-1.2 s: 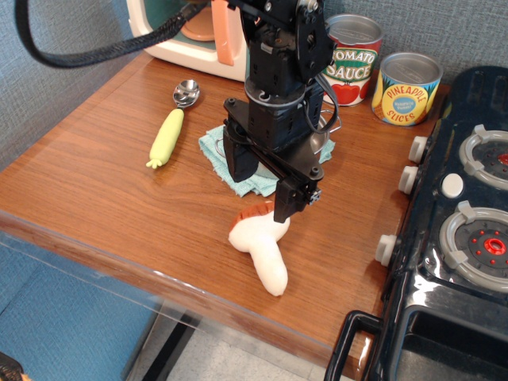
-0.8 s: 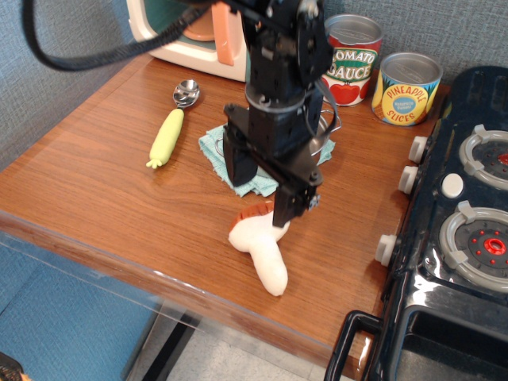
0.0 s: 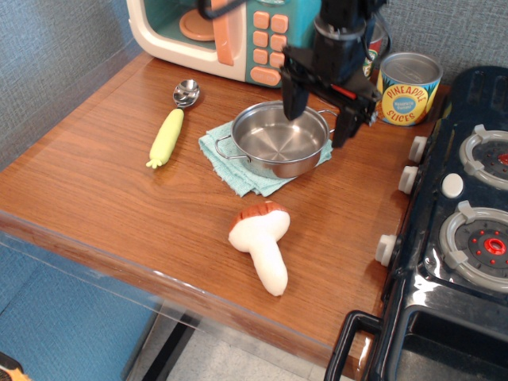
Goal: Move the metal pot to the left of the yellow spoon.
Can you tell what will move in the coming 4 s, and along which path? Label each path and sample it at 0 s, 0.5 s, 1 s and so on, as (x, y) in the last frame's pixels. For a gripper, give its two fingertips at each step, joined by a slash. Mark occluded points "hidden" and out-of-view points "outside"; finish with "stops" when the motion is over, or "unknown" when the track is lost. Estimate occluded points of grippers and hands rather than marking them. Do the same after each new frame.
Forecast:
metal pot: (280, 140) (280, 140) (276, 138) (248, 112) (175, 99) (104, 100) (84, 112) (79, 117) (81, 120)
black robot gripper: (291, 118)/(338, 146) (295, 149)/(330, 169) (300, 156)/(318, 167) (283, 123)/(292, 130) (210, 107)/(220, 113) (138, 107)/(148, 113) (117, 117)/(128, 123) (109, 110)/(131, 121) (107, 101)/(141, 116)

